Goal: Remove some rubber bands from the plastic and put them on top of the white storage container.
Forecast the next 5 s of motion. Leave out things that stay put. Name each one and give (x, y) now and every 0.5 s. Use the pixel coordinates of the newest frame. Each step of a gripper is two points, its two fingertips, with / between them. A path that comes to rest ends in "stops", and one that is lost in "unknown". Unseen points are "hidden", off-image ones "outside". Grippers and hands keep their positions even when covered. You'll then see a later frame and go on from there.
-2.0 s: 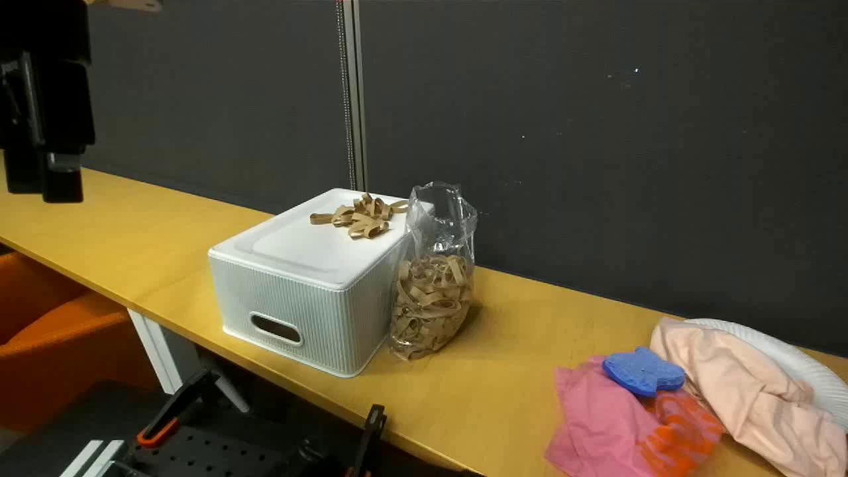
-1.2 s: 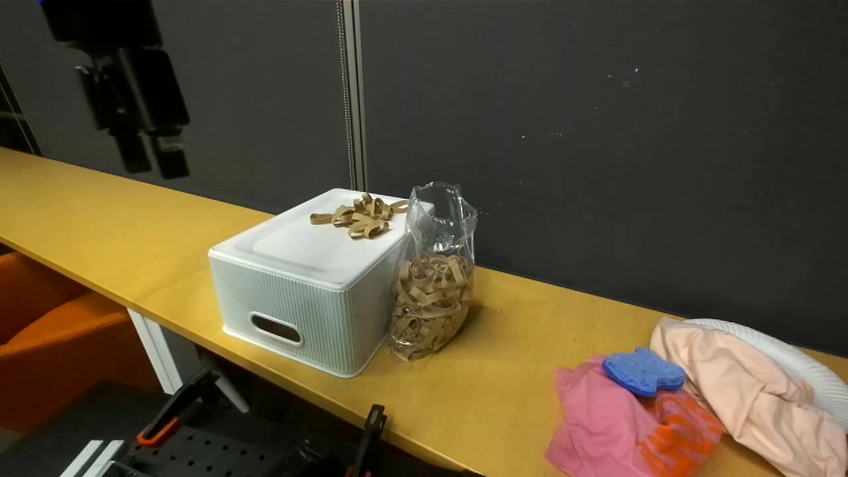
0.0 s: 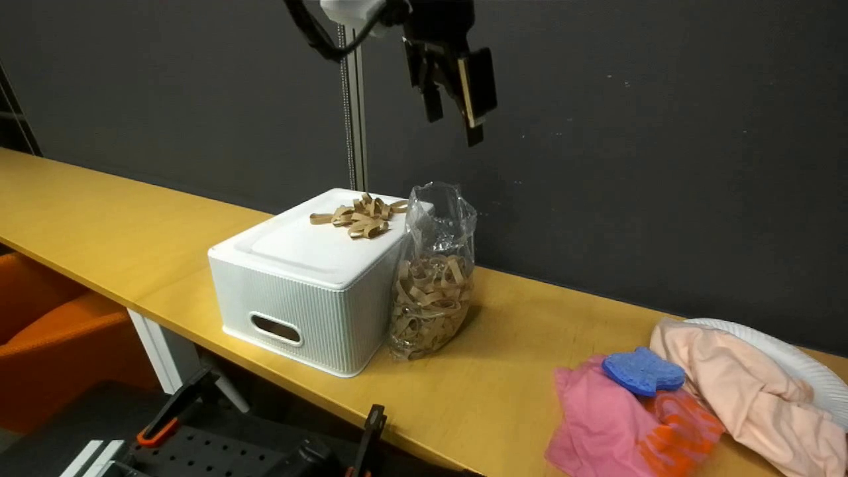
gripper: (473, 140)/(437, 120) (462, 187)/(441, 167) (451, 194)/(446, 189) (432, 213)/(432, 213) (440, 245)/(440, 245) (450, 261)/(450, 261) (448, 243)/(448, 242) (442, 264)/(442, 263) (449, 279)/(442, 259) (443, 312)/(430, 274) (445, 319)/(433, 284)

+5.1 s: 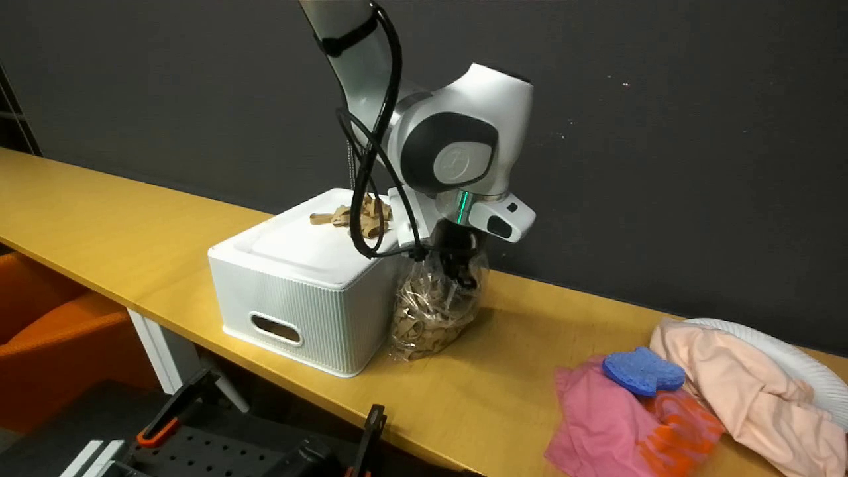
bunch of tan rubber bands: (441, 293) (447, 275) (452, 252) (464, 222) (465, 190) (422, 135) (365, 133) (338, 179) (340, 211) (330, 226) (322, 229)
bunch of tan rubber bands: (435, 305) (436, 296) (436, 289) stops
gripper: (445, 318)/(435, 288) (446, 300)/(443, 292) (453, 272)/(452, 269) (470, 237)/(469, 234) (471, 205)/(470, 202) (433, 139)/(431, 136) (363, 135)/(361, 132) (341, 190)/(339, 188) (339, 222)/(337, 220) (344, 226)/(328, 210) (354, 215)/(328, 190)

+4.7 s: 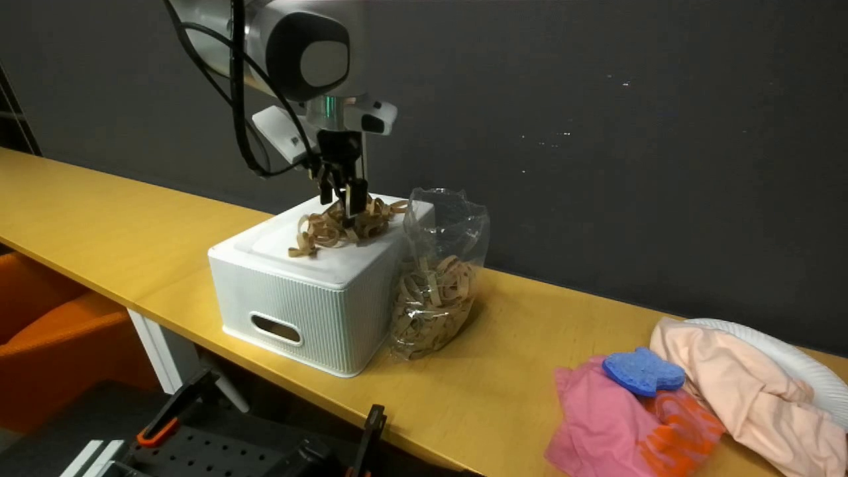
gripper: (347, 225)/(327, 205) (358, 207)/(332, 183) (381, 175)/(354, 152) (414, 146)/(391, 129) (435, 180)/(429, 175) (439, 232)/(439, 232) (443, 260)/(443, 259) (447, 287)/(447, 287) (455, 284)/(447, 271) (455, 281)/(437, 252) (448, 301)/(432, 271)

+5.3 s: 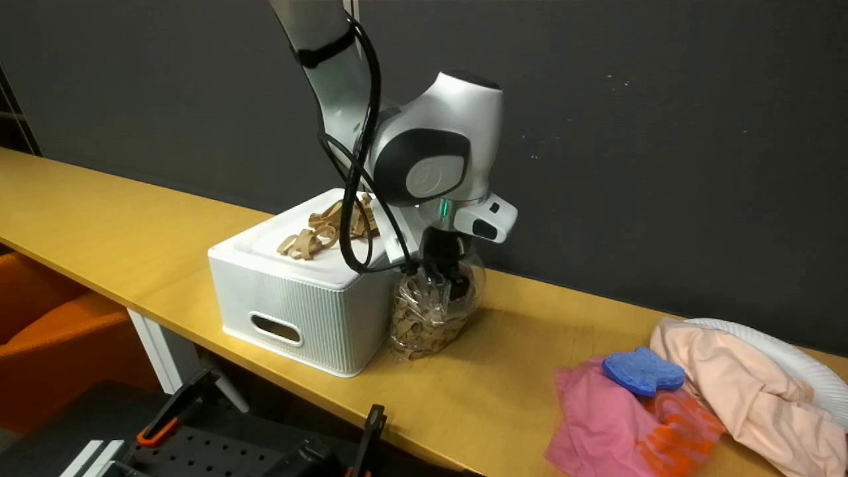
bunch of tan rubber bands: (435, 298) (438, 295) (441, 293) (441, 269) (445, 236) (440, 196) (412, 155) (382, 150) (350, 170) (334, 189) (333, 203)
gripper: (443, 316)/(427, 282) (448, 325)/(434, 295) (446, 305)/(442, 297) (446, 282)/(445, 279) (450, 240)/(448, 237) (447, 200)/(446, 197) (427, 159)/(425, 157) (378, 139)/(376, 137) (347, 171)/(345, 169) (338, 191)/(336, 189) (343, 203)/(331, 190)

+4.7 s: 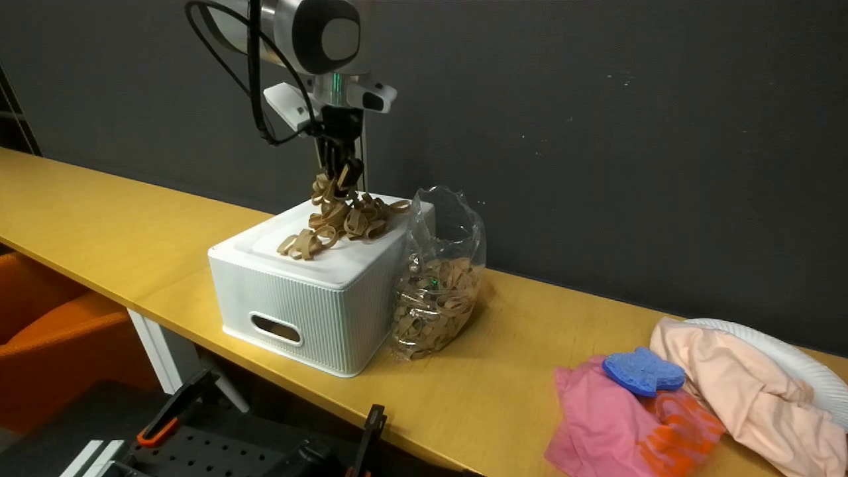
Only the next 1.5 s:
gripper: (340, 199)/(334, 193) (347, 204)/(329, 185) (356, 190)/(334, 168) (364, 169)/(342, 151)

